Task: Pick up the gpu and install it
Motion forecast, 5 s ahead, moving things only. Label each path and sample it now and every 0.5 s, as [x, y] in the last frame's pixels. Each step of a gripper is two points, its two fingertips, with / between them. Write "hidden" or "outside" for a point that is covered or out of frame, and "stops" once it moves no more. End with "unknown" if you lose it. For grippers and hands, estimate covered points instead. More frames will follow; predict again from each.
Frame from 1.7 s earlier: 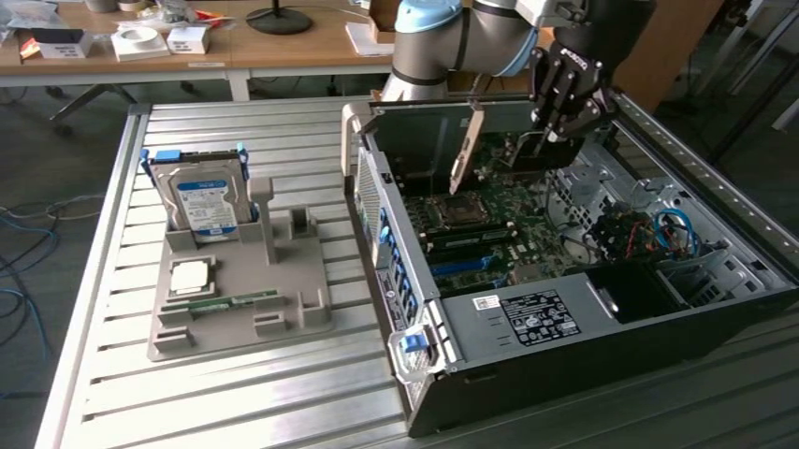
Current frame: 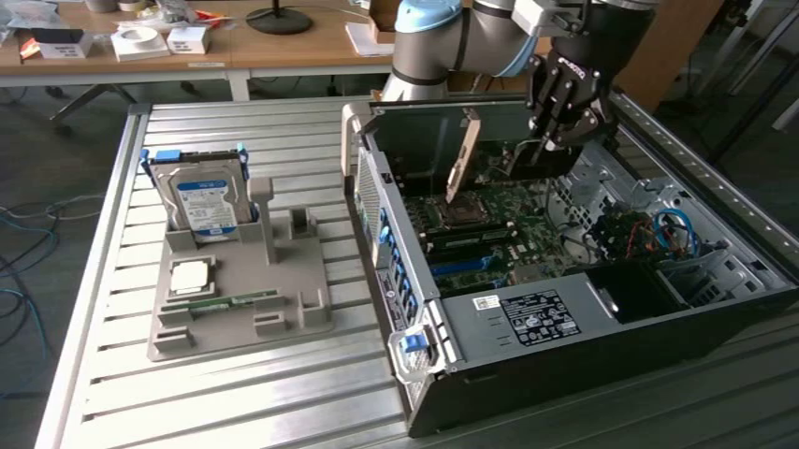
graphics card with metal bracket: [513, 157] [513, 158] [513, 161] [512, 163] [510, 166] [509, 169] [507, 172] [505, 175] [504, 178] [502, 182] [500, 185]
gripper: [533, 147]/[540, 156] [534, 149]/[540, 158] [534, 151]/[540, 160] [533, 154]/[539, 163] [530, 158]/[537, 168] [528, 161]/[534, 171] [528, 162]/[534, 171] [526, 167]/[531, 176] [524, 169]/[530, 179] [522, 173]/[528, 183] [519, 177]/[525, 187]

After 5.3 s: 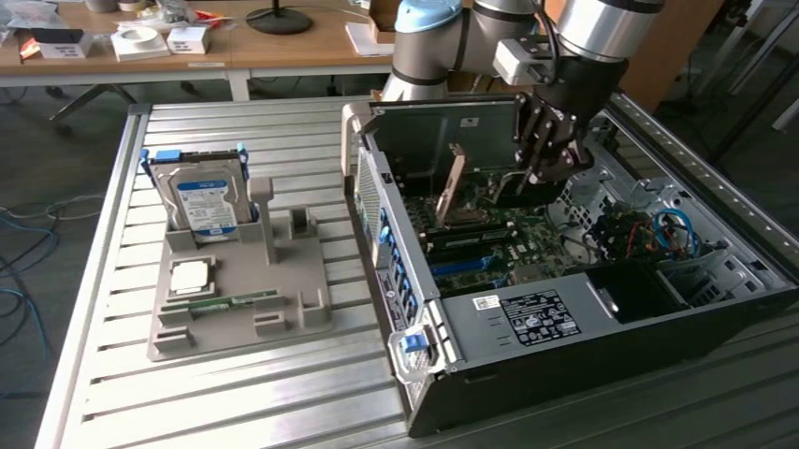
graphics card with metal bracket: [499, 187] [498, 190] [496, 192] [494, 195] [493, 198] [491, 202] [489, 205] [488, 208] [487, 211] stops
gripper: [519, 177]/[525, 187] [517, 178]/[523, 188] [516, 181]/[522, 190] [515, 183]/[520, 193] [513, 187]/[518, 196] [511, 189]/[517, 199] [510, 192]/[515, 201] [507, 195]/[513, 204] [506, 197]/[512, 206] stops

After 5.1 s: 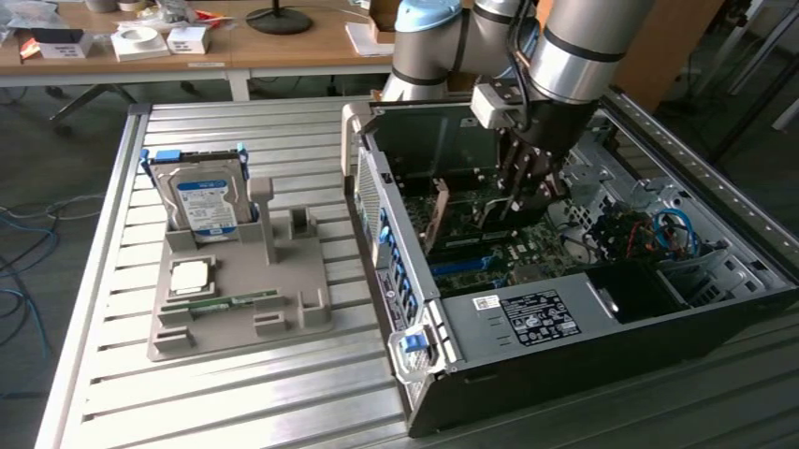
graphics card with metal bracket: [484, 216] [482, 218] [481, 221] [482, 222] [481, 223] [480, 224] [479, 224] [478, 225] stops
gripper: [503, 203]/[508, 212] [498, 206]/[504, 216] [501, 211]/[506, 220] [501, 211]/[506, 220] [501, 211]/[506, 221] [500, 212]/[505, 222] [499, 213]/[504, 222] [496, 213]/[502, 223] [495, 216]/[500, 226] stops

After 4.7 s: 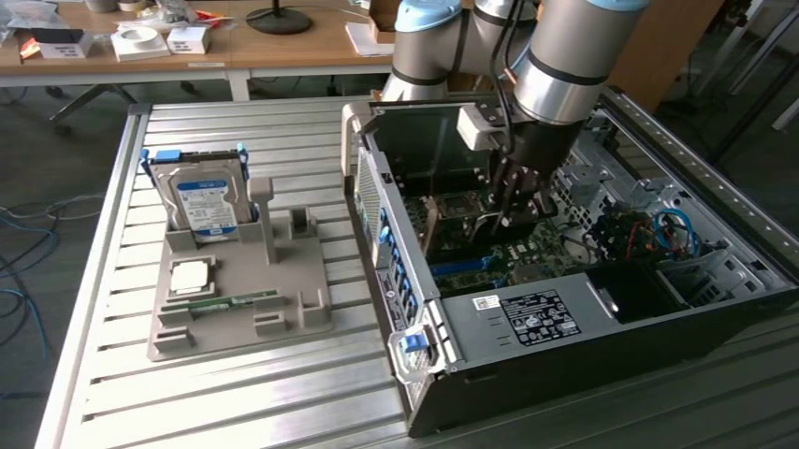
gripper: [494, 217]/[499, 227] [490, 218]/[495, 228] [489, 220]/[494, 230] [487, 223]/[493, 232] [487, 223]/[492, 233] [485, 224]/[490, 234] [484, 226]/[489, 235] stops

